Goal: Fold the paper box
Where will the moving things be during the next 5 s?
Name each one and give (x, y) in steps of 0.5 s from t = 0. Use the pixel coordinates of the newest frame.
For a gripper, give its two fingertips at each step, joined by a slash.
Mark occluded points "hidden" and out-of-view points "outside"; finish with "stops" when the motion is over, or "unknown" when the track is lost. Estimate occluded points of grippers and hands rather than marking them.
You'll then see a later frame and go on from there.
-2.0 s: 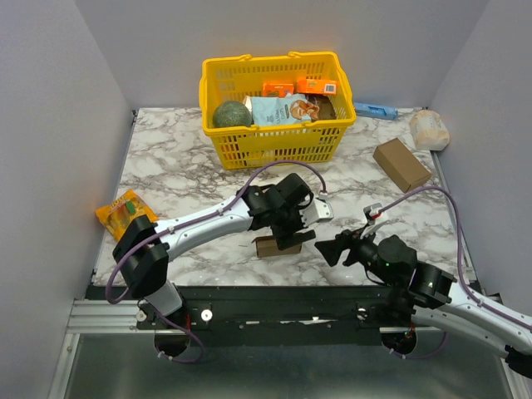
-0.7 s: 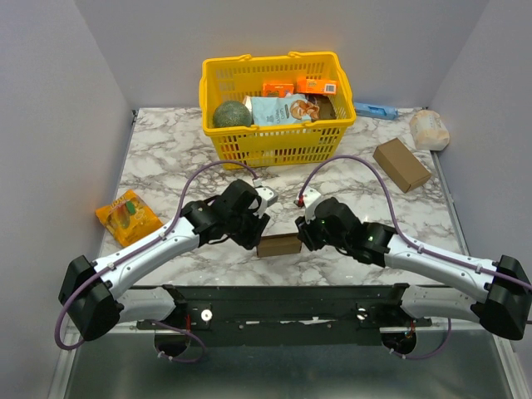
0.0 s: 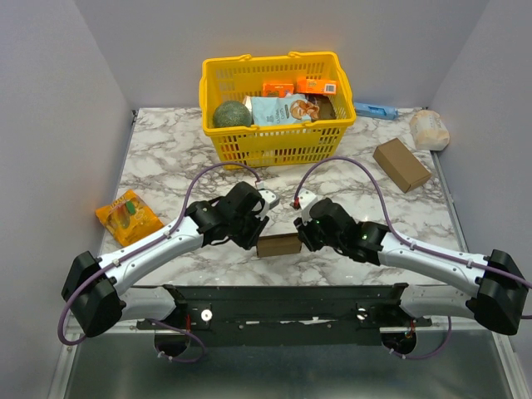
robot's left gripper: (250, 238)/(257, 243) (252, 240)/(255, 242) (254, 243)/(254, 243) (257, 237)/(257, 237) (259, 234)/(259, 234) (261, 232)/(261, 232) (260, 231)/(260, 231) (261, 233)/(261, 233) (262, 235)/(262, 235) stops

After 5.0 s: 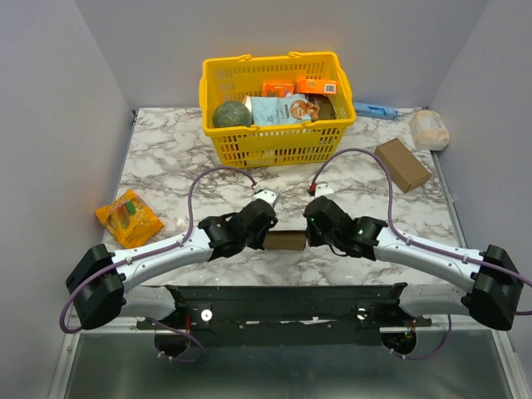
robot's right gripper: (305, 234)/(305, 234) (304, 231)/(304, 231) (303, 229)/(303, 229) (303, 229)/(303, 229) (303, 229)/(303, 229) (303, 231)/(303, 231) (305, 233)/(305, 233) (307, 237)/(307, 237) (306, 244)/(317, 243) (305, 236)/(324, 239) (302, 236)/(319, 242)

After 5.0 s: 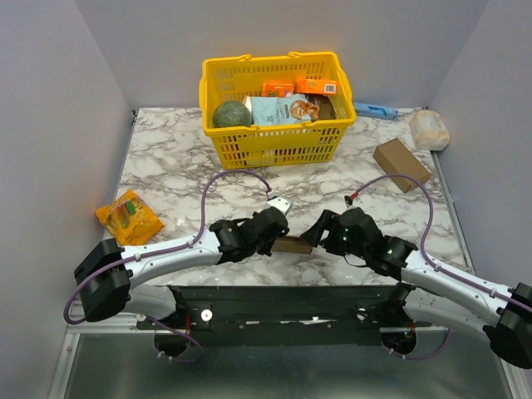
robot's left gripper: (268, 240)/(268, 240) (269, 241)/(269, 241) (269, 241)/(269, 241) (269, 240)/(277, 245) (261, 217)/(278, 223) (259, 219)/(274, 220) (263, 222)/(276, 222) (268, 225)/(274, 225) (268, 226)/(273, 226) (266, 229)/(270, 229) (265, 230)/(268, 230)

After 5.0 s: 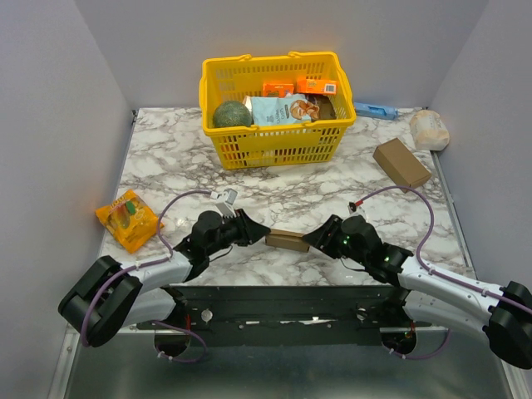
robot's right gripper: (305, 237)/(312, 242) (305, 237)/(312, 242) (306, 236)/(314, 241) (303, 234)/(319, 242) (314, 228)/(325, 236) (319, 239)/(327, 245) (318, 241)/(325, 247) (318, 241)/(325, 247) (318, 245)/(324, 250) (316, 247)/(321, 251) (316, 249)/(319, 252)

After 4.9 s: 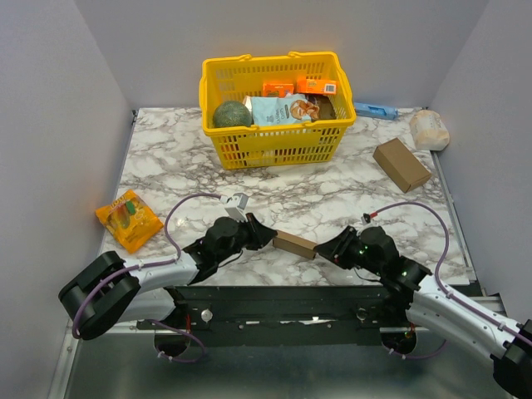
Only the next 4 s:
small brown cardboard box: (295, 244) (295, 242) (296, 243) (290, 256) (284, 267) (285, 266) (299, 248) (330, 234) (331, 234)
robot's left gripper: (273, 234)/(275, 234) (274, 232)/(275, 232) (275, 230)/(276, 230) (265, 232)/(272, 233) (250, 252)/(262, 254) (265, 293)/(276, 299) (285, 262)/(296, 265) (314, 231)/(323, 233) (246, 187)/(260, 187)
robot's right gripper: (316, 249)/(320, 253) (316, 249)/(317, 250) (316, 247)/(318, 249) (315, 227)/(329, 233) (315, 240)/(332, 246) (314, 241)/(331, 246) (315, 239)/(332, 244) (316, 238)/(333, 243) (329, 205)/(348, 215)

